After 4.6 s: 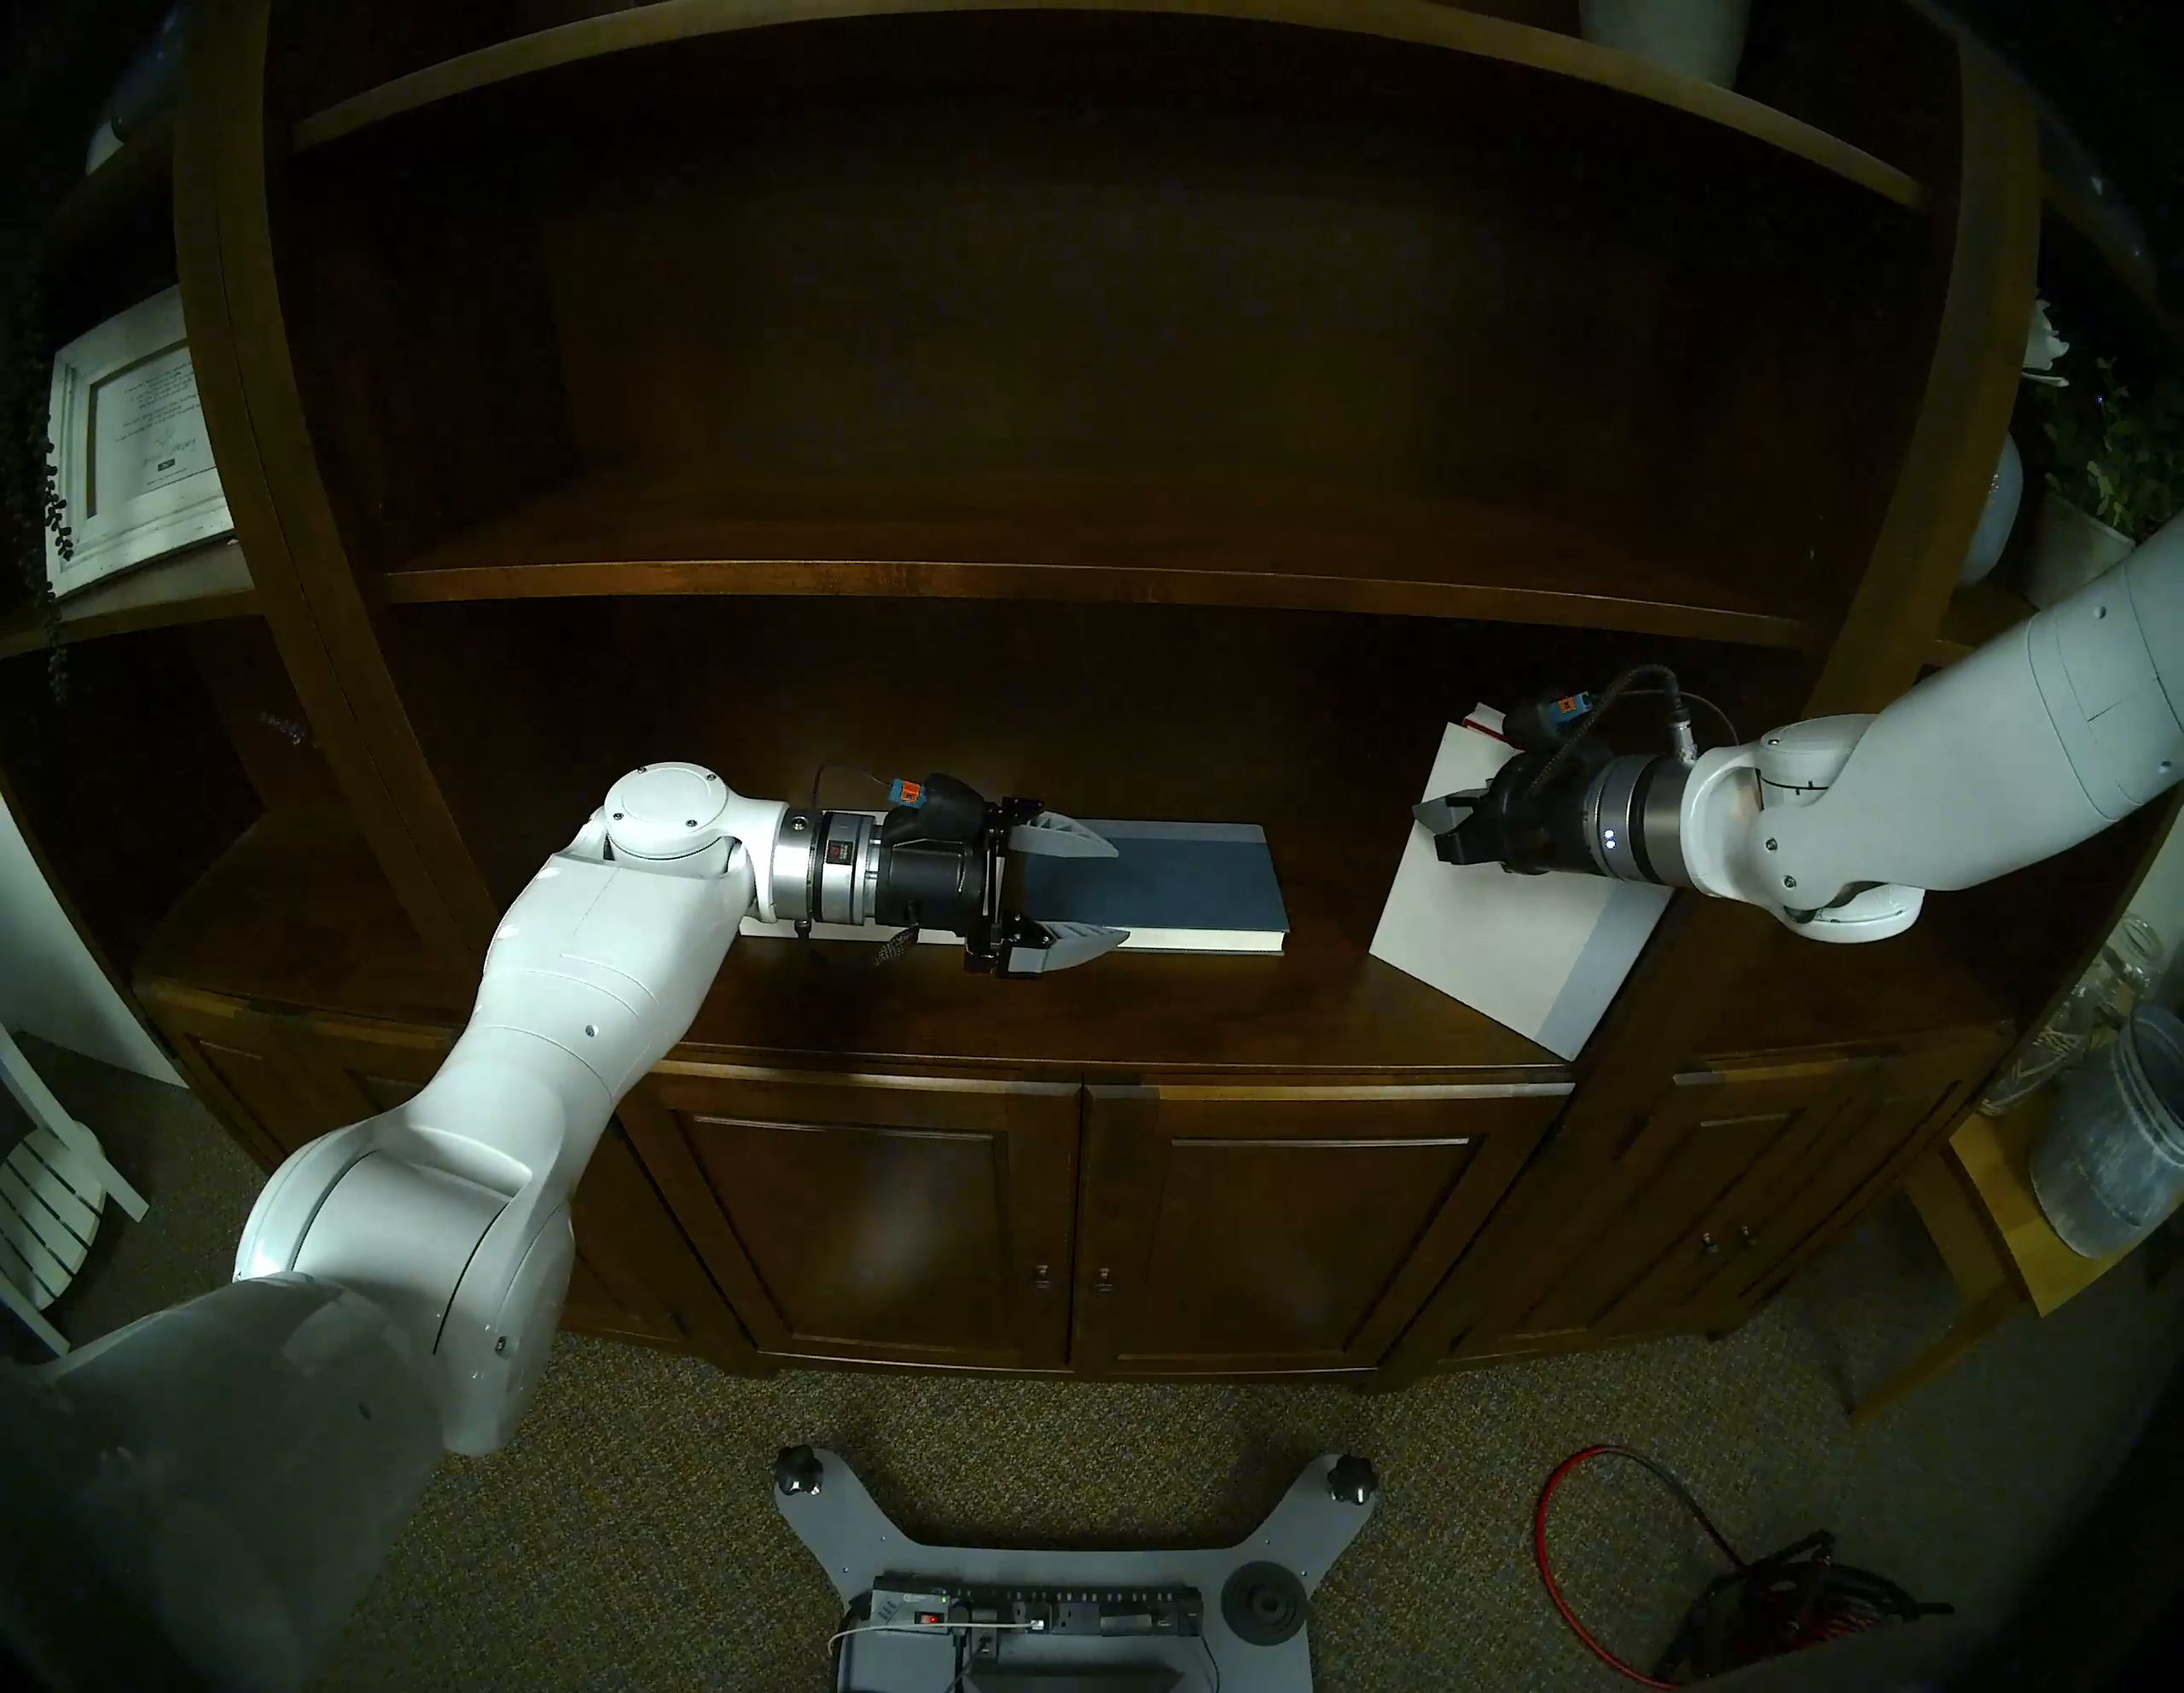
white book with pale blue spine: (1539, 881) (1485, 918) (1430, 955) stops
robot's left gripper: (1066, 844)/(1071, 926) (1069, 846)/(1071, 934) (1067, 856)/(1071, 949) (1058, 856)/(1071, 951) (1054, 858)/(1077, 955) (1046, 870)/(1077, 967) (1037, 866)/(1078, 960) (1002, 857)/(1066, 939) stops
robot's right gripper: (1454, 812)/(1453, 813) (1470, 812)/(1468, 813) (1469, 830)/(1467, 831) (1412, 874)/(1410, 875) (1382, 1007)/(1380, 1008) (1423, 1099)/(1421, 1100) (1464, 1134)/(1462, 1135) (1537, 1054)/(1534, 1055) (1527, 1023)/(1524, 1025) (1522, 1020)/(1518, 1021) (1635, 1047)/(1560, 1082)

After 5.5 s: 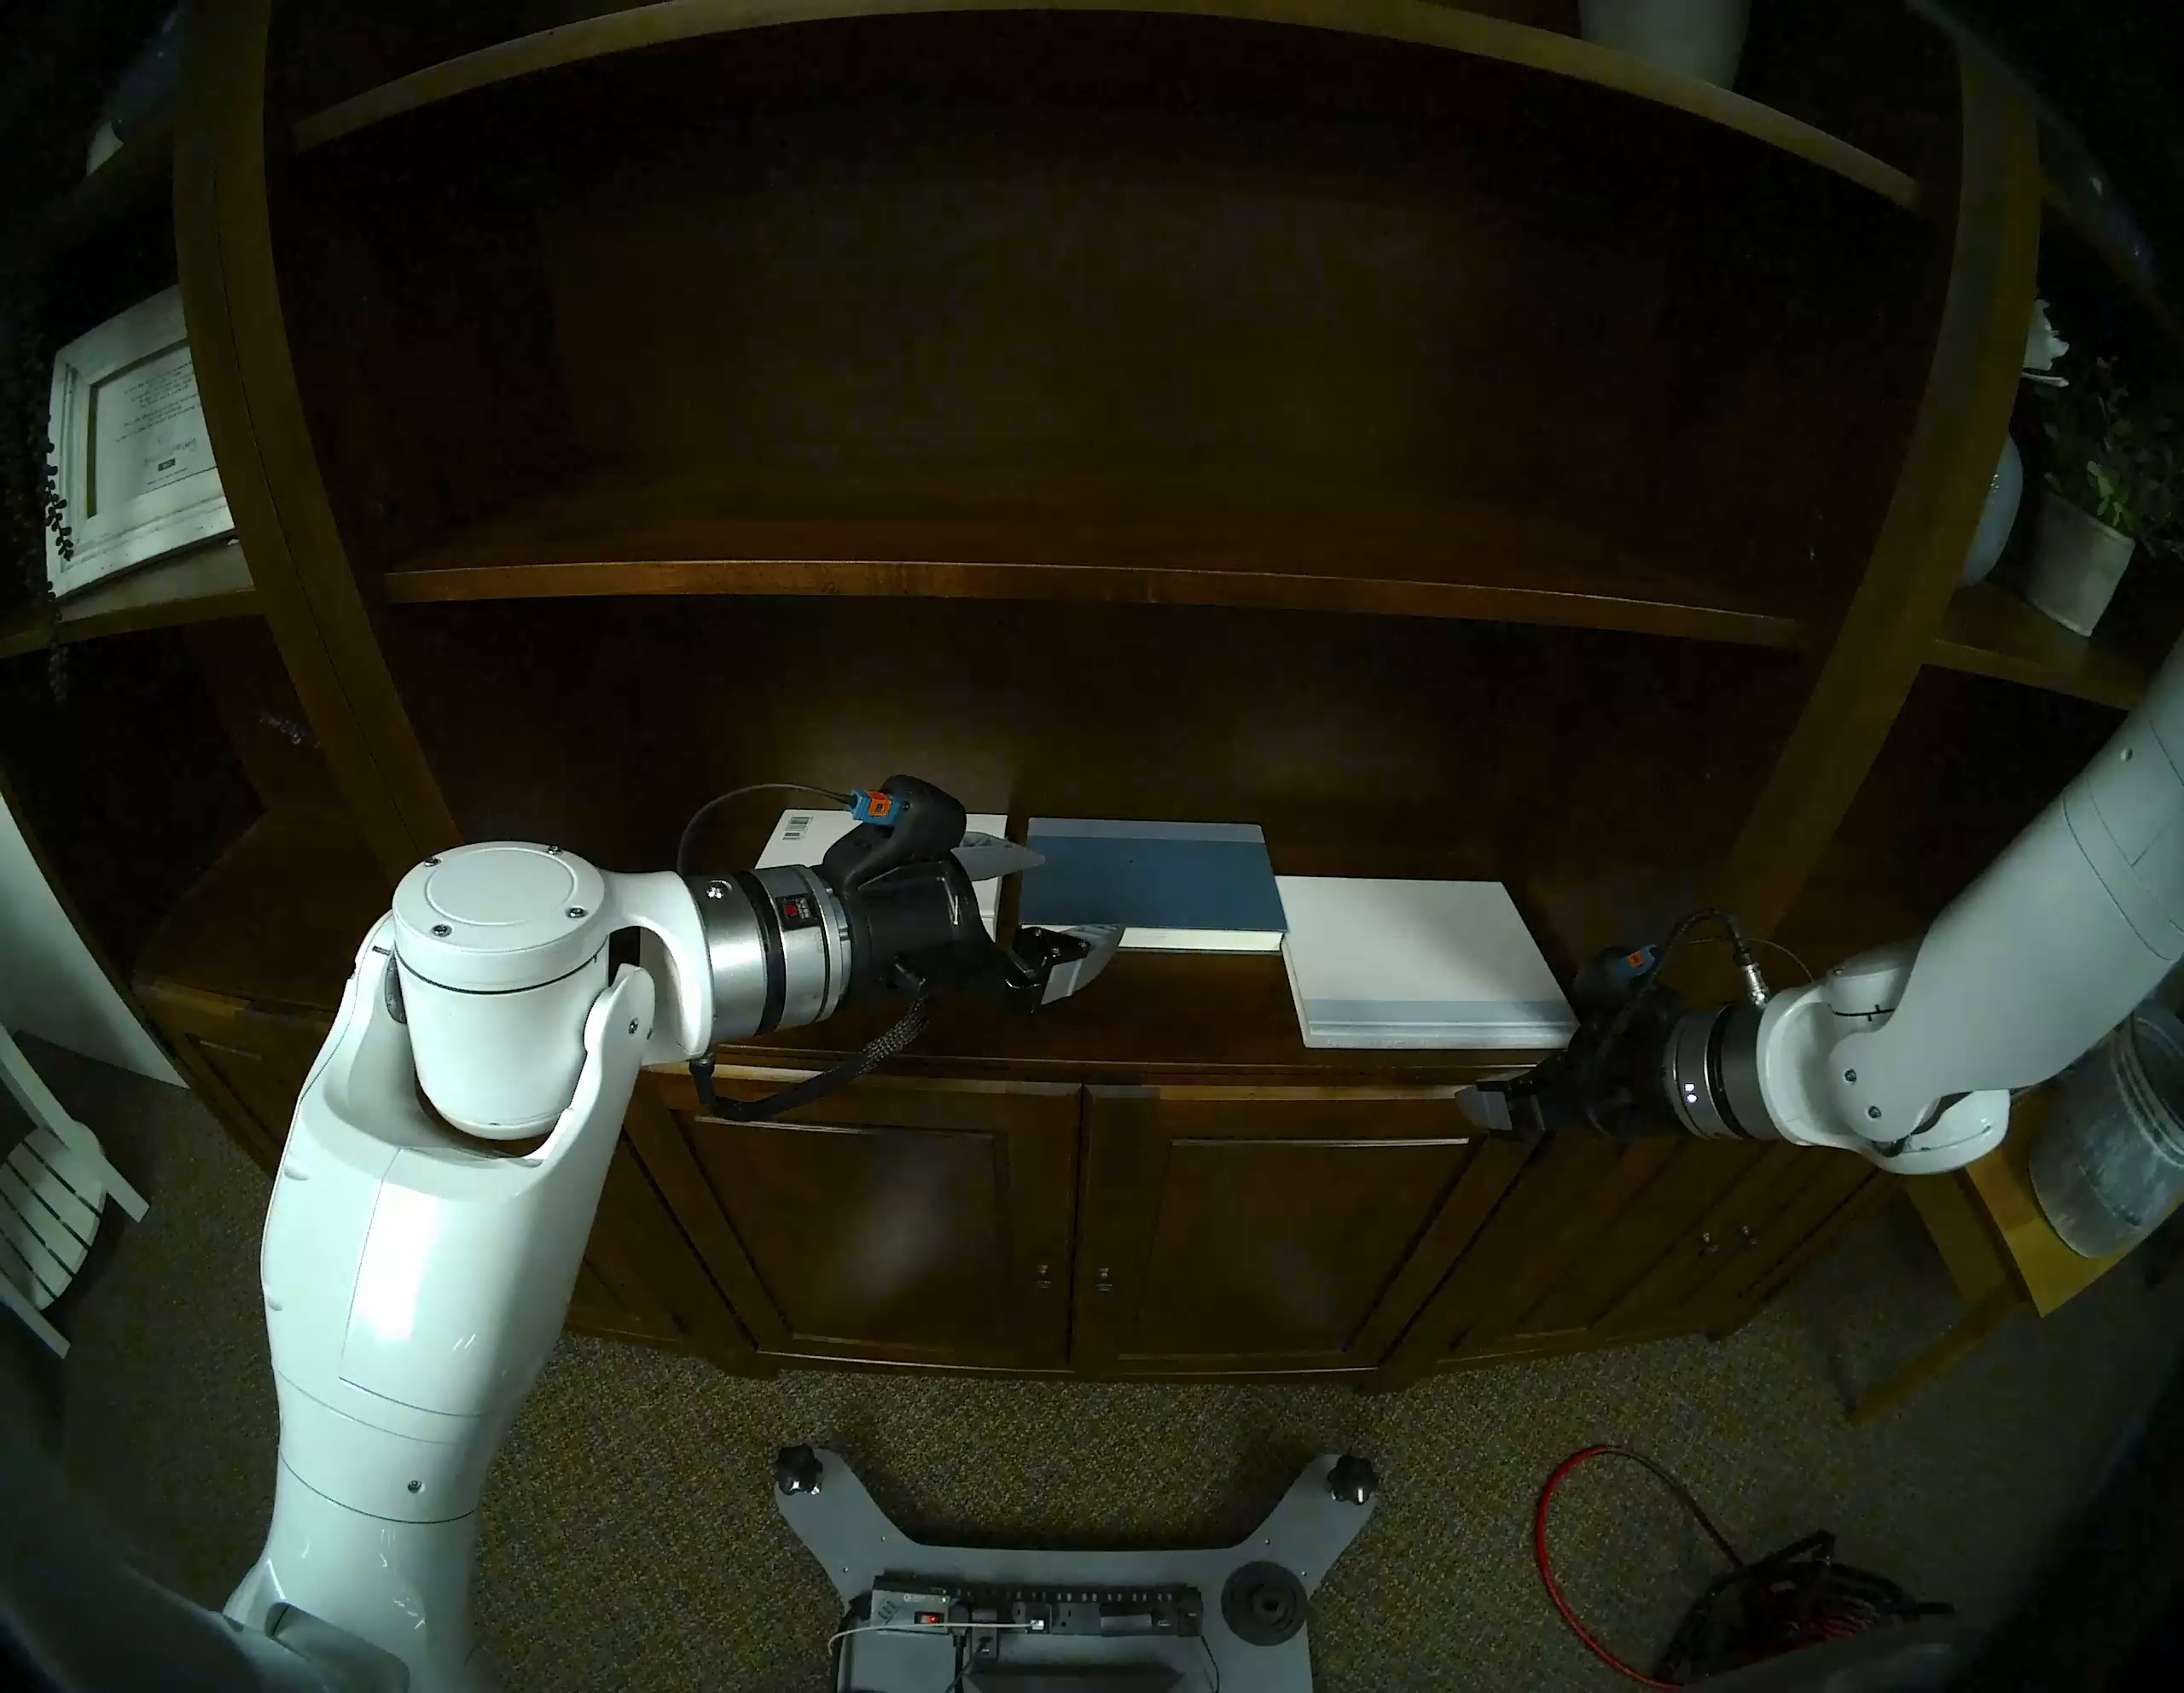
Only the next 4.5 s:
white book with pale blue spine: (1420, 962) (1420, 962) (1420, 962) (1417, 952) (1413, 935) (1411, 920) stops
robot's right gripper: (1576, 1068)/(1498, 1098) (1539, 1068)/(1450, 1089) (1521, 1055)/(1427, 1074) (1509, 1051)/(1415, 1069) (1526, 998)/(1432, 1015) (1514, 960)/(1423, 975) (1522, 1017)/(1426, 1035) (1601, 1128)/(1497, 1147) (1664, 1231)/(1552, 1253) (1677, 1116)/(1566, 1141)

